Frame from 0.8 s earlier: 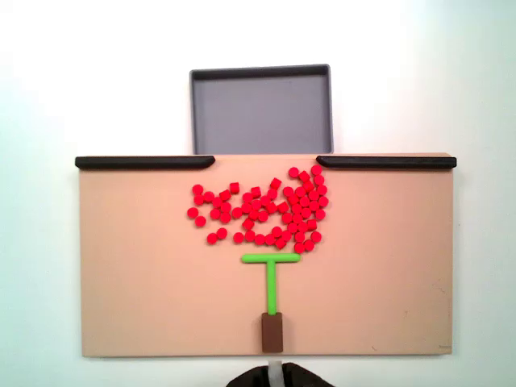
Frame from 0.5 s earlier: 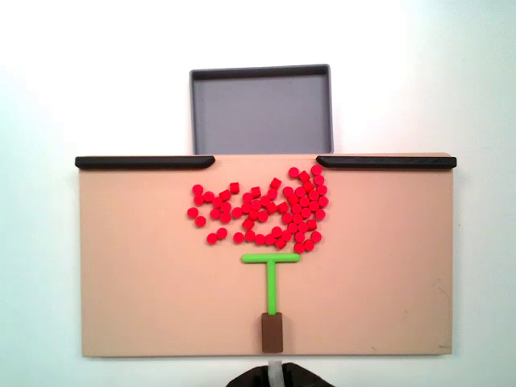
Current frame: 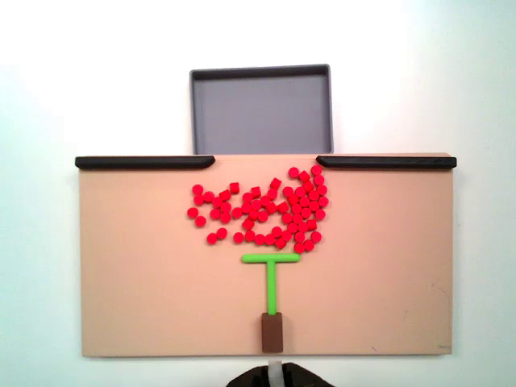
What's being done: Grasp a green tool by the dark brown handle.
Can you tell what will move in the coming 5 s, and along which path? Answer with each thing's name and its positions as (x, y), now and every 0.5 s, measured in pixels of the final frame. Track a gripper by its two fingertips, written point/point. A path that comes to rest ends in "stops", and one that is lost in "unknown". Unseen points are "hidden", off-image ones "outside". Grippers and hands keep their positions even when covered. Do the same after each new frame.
green T-shaped tool with brown handle: (272, 301) (272, 301) (272, 301) (272, 301) (272, 301) (272, 301) (272, 301) (272, 301) (269, 312) (267, 323) (265, 329)
black robot gripper: (272, 363)/(279, 363) (272, 363)/(279, 363) (272, 350)/(279, 350) (275, 349)/(282, 349) (279, 351)/(286, 351) (273, 348)/(288, 348) (261, 340)/(288, 340) (248, 333)/(288, 332) (249, 344)/(285, 344) (250, 355)/(283, 355) (251, 362)/(281, 362)

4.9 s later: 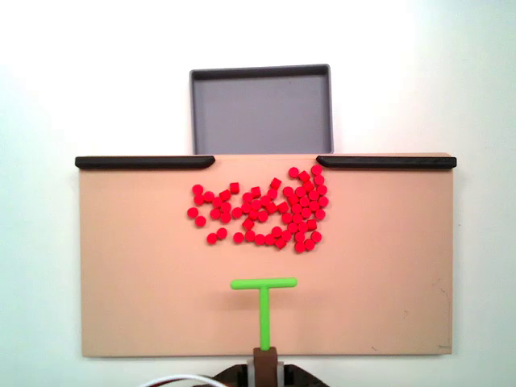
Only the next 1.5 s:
green T-shaped tool with brown handle: (264, 331) (266, 319) (268, 306) (270, 296)
black robot gripper: (251, 364)/(281, 364) (252, 351)/(282, 351) (254, 337)/(284, 338) (256, 326)/(285, 327)

